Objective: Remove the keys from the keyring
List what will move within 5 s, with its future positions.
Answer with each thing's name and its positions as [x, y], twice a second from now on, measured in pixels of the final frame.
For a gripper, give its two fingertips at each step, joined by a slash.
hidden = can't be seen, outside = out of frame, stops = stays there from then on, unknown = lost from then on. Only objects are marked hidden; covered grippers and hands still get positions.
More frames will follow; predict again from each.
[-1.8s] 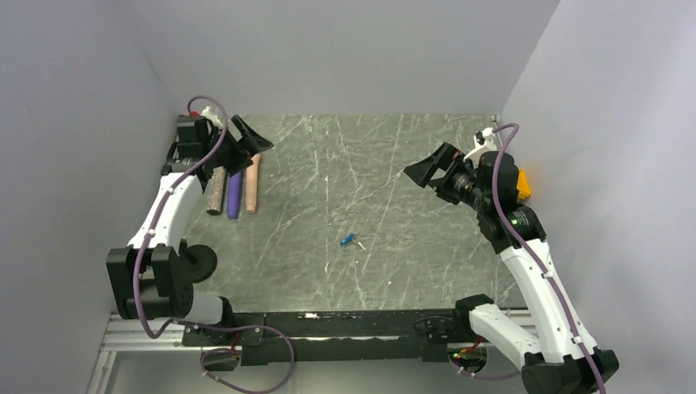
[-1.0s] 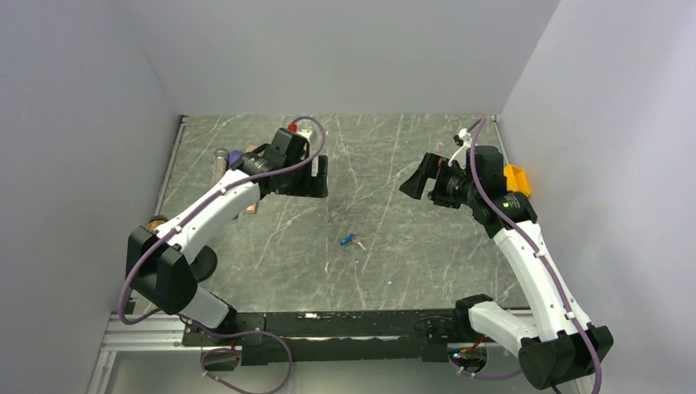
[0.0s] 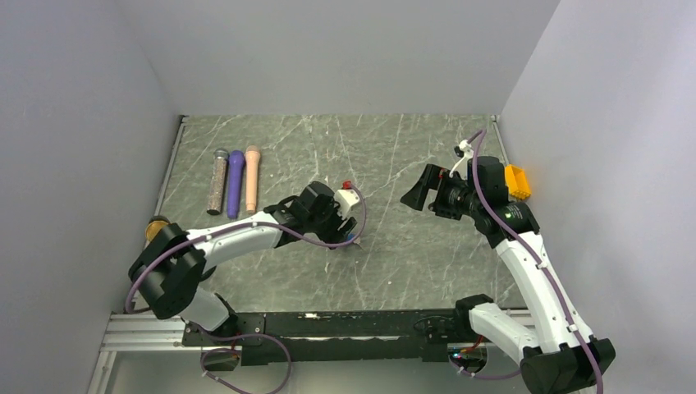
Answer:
keyring with keys and blue tag: [352, 242] [352, 242] [352, 242] [353, 240] [360, 229] [365, 216] [366, 179] [367, 148] [364, 132] [364, 121] [377, 116]
robot's left gripper: [333, 222]/[345, 239] [337, 232]/[348, 249] [340, 235]/[348, 247] [342, 240]/[345, 245] [346, 236]/[346, 236] [356, 219]/[356, 219] [360, 176]/[360, 176] [358, 155]/[358, 155] [359, 139]/[359, 139] [361, 130]/[361, 130] [373, 123]/[373, 123]
robot's right gripper: [403, 199]/[429, 206] [403, 200]/[429, 207] [403, 202]/[430, 209] [404, 204]/[430, 210] [404, 204]/[430, 210] [395, 193]/[417, 199] [394, 152]/[399, 157] [401, 141]/[393, 141] [394, 145]/[383, 140] [394, 128]/[380, 124] [413, 117]/[388, 105]

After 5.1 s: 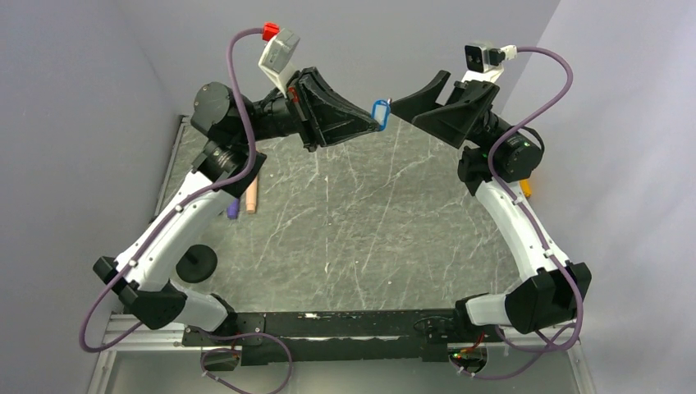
keyring with keys and blue tag: [382, 114] [388, 117] [390, 119] [389, 120] [387, 121] [382, 130] [384, 144] [381, 157] [378, 163] stops
robot's left gripper: [379, 123]/[379, 123] [385, 125]/[385, 125] [385, 126]/[385, 126] [385, 127]/[385, 127] [386, 127]/[386, 127] [380, 128]/[380, 149] [334, 124]/[347, 158] [333, 112]/[344, 145] [345, 131]/[353, 168] [357, 128]/[360, 161] [366, 141]/[364, 164]
robot's right gripper: [414, 116]/[389, 105] [409, 114]/[394, 107] [403, 115]/[397, 112] [396, 121]/[390, 118] [392, 121]/[392, 121] [389, 130]/[389, 130] [382, 146]/[382, 146] [381, 163]/[381, 163] [380, 160]/[380, 160] [379, 166]/[379, 166] [378, 166]/[377, 166]

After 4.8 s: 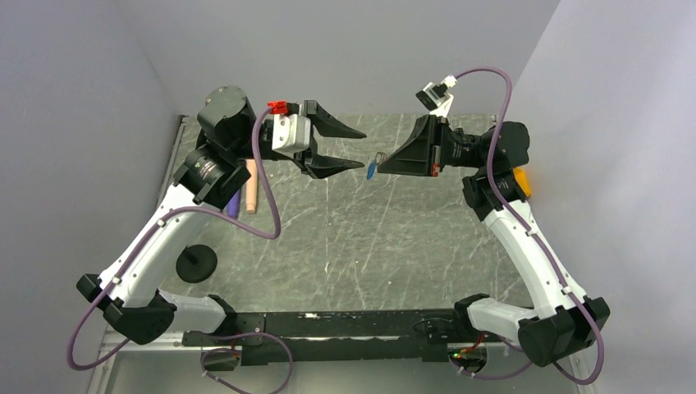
keyring with keys and blue tag: [376, 165] [376, 165] [378, 160] [381, 155] [384, 148] [387, 140] [387, 135] [385, 131] [382, 128] [383, 131] [384, 139]
robot's left gripper: [365, 136]/[364, 163] [370, 147]/[368, 166] [376, 160]/[376, 163] [378, 160]/[378, 160] [380, 154]/[380, 154] [383, 148]/[383, 148] [386, 143]/[386, 143] [386, 141]/[386, 141] [384, 139]/[384, 139] [382, 138]/[382, 139] [379, 130]/[383, 143]
robot's right gripper: [378, 166]/[378, 166] [377, 166]/[377, 166] [378, 165]/[378, 165] [379, 162]/[378, 162] [379, 155]/[379, 155] [382, 149]/[382, 149] [384, 144]/[384, 144] [384, 143]/[384, 143] [383, 143]/[383, 143] [382, 143]/[382, 143] [380, 148]/[380, 148]

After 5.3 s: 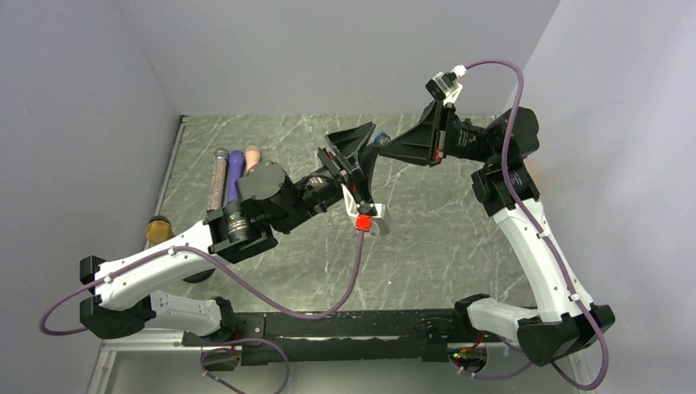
keyring with keys and blue tag: [382, 140] [377, 138] [379, 134] [388, 122] [395, 114] [395, 114] [394, 116] [393, 119] [393, 117] [390, 118] [382, 135]
robot's left gripper: [376, 126]/[381, 144] [364, 121]/[382, 160] [339, 82]/[359, 114] [349, 99]/[354, 108] [370, 119]/[369, 124] [381, 119]/[380, 123] [386, 118]/[385, 122] [388, 118]/[387, 122] [391, 119]/[391, 122] [379, 132]/[383, 142] [366, 160]/[371, 159]
robot's right gripper: [379, 149]/[379, 149] [375, 142]/[375, 142] [376, 140]/[376, 140] [390, 125]/[390, 125] [392, 118]/[392, 118] [392, 118]/[392, 118] [391, 123]/[391, 123] [390, 124]/[390, 124] [390, 126]/[390, 125] [394, 117]/[394, 117] [377, 146]/[377, 147]

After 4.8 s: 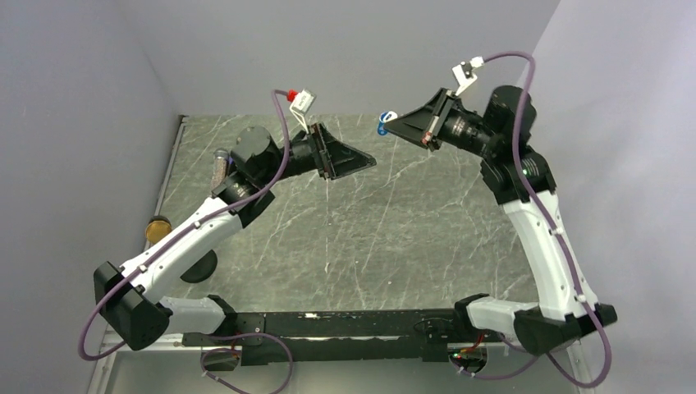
keyring with keys and blue tag: [386, 122] [373, 162] [379, 148] [383, 139] [384, 135] [384, 132] [383, 128] [381, 127] [385, 124] [388, 124] [384, 137]
robot's left gripper: [370, 157]/[375, 160] [368, 156]/[372, 152] [371, 153]/[375, 146] [380, 146]/[384, 140] [383, 143]/[386, 139] [383, 138]/[385, 135] [384, 130]/[384, 130] [384, 128]/[384, 128] [386, 125]/[386, 125] [386, 120]/[386, 120] [378, 136]/[378, 136]
robot's right gripper: [385, 124]/[385, 125] [376, 160]/[376, 160] [380, 147]/[380, 147] [380, 141]/[380, 142] [380, 141]/[380, 141] [380, 139]/[380, 140] [380, 136]/[380, 137] [381, 136]/[381, 136] [382, 135]/[382, 135] [378, 153]/[378, 154] [392, 146]/[393, 145]

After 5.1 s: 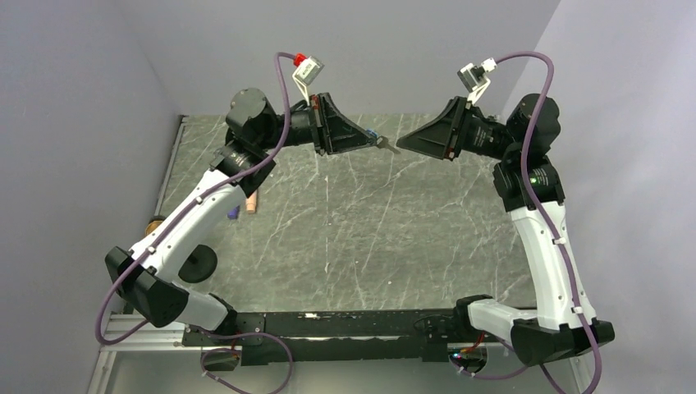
keyring with keys and blue tag: [383, 141] [382, 153] [384, 159] [357, 201] [321, 239] [315, 235] hidden hidden hidden [319, 227] [364, 205]
robot's left gripper: [376, 140]/[376, 140] [376, 151]/[376, 151] [378, 142]/[378, 142] [380, 136]/[380, 136] [349, 164]/[363, 169] [292, 222]/[317, 225] [298, 237]/[321, 242] [300, 239]/[317, 243] [306, 236]/[308, 236] [306, 236]/[306, 236] [363, 202]/[363, 202]
robot's right gripper: [397, 141]/[397, 140] [395, 140]/[395, 140] [383, 155]/[383, 155] [380, 158]/[380, 156] [385, 163]/[397, 167] [383, 195]/[397, 202] [384, 197]/[398, 204] [384, 197]/[398, 204] [383, 196]/[397, 204] [383, 195]/[396, 202] [378, 166]/[384, 170]

